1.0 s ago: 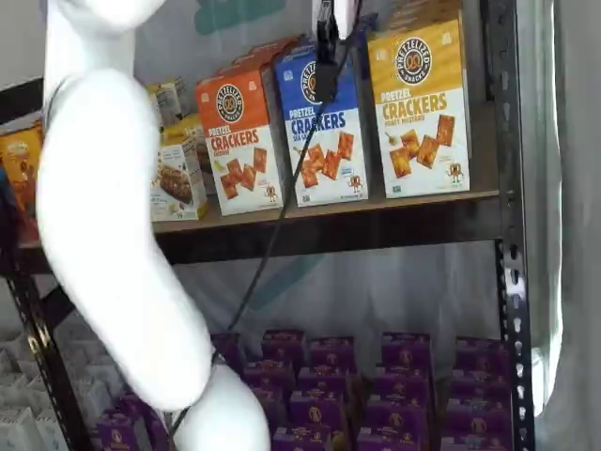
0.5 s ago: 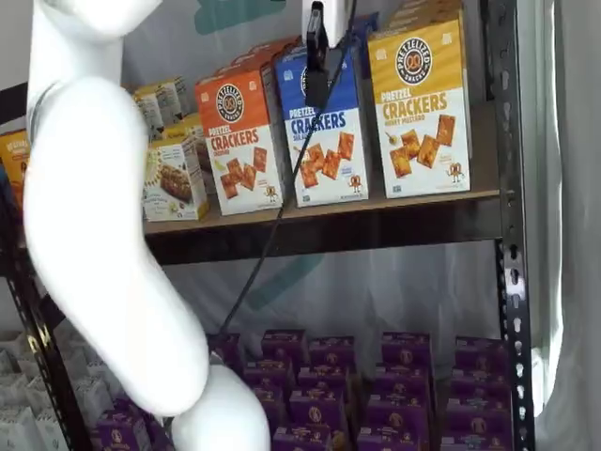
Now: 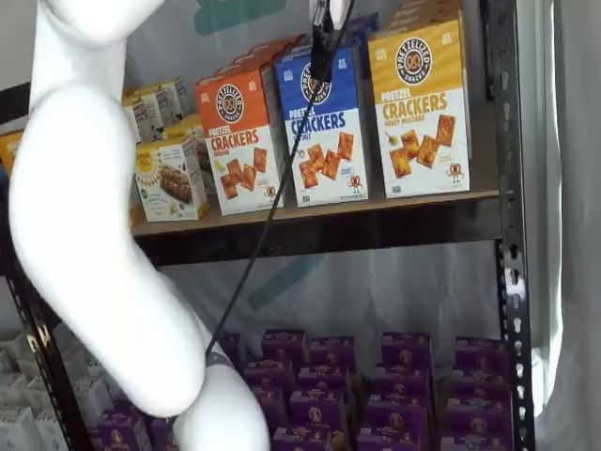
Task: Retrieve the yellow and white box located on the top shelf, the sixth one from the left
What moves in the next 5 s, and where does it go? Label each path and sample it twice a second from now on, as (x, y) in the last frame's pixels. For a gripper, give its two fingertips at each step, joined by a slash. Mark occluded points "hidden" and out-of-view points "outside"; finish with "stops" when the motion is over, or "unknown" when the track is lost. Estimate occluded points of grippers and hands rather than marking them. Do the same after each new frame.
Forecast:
gripper: (321, 76)/(336, 38) (345, 64)/(358, 24) (356, 58)/(368, 20) (363, 58)/(374, 21) (374, 62)/(383, 26) (380, 65)/(388, 32) (383, 69)/(389, 41) (387, 71)/(392, 44) (390, 74)/(394, 48) (389, 77)/(393, 51) (389, 76)/(393, 53)

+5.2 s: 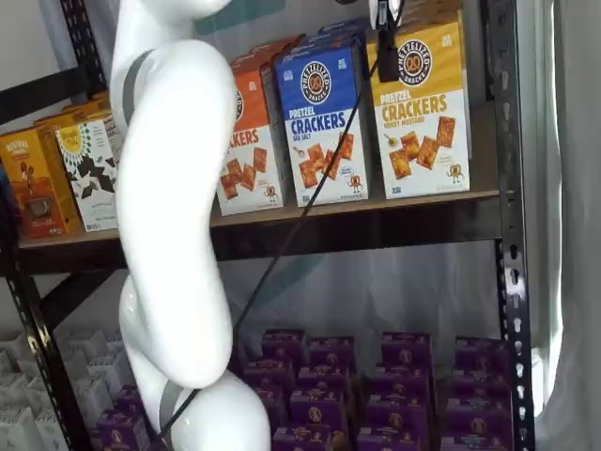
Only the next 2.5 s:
yellow and white pretzel crackers box: (420, 111) (420, 112) (420, 112) (417, 112) (410, 117) (403, 124)
gripper: (389, 75)/(393, 52) (392, 75)/(395, 52) (391, 71)/(394, 53) (390, 70)/(393, 52) (382, 75)/(385, 54) (369, 86)/(374, 65)

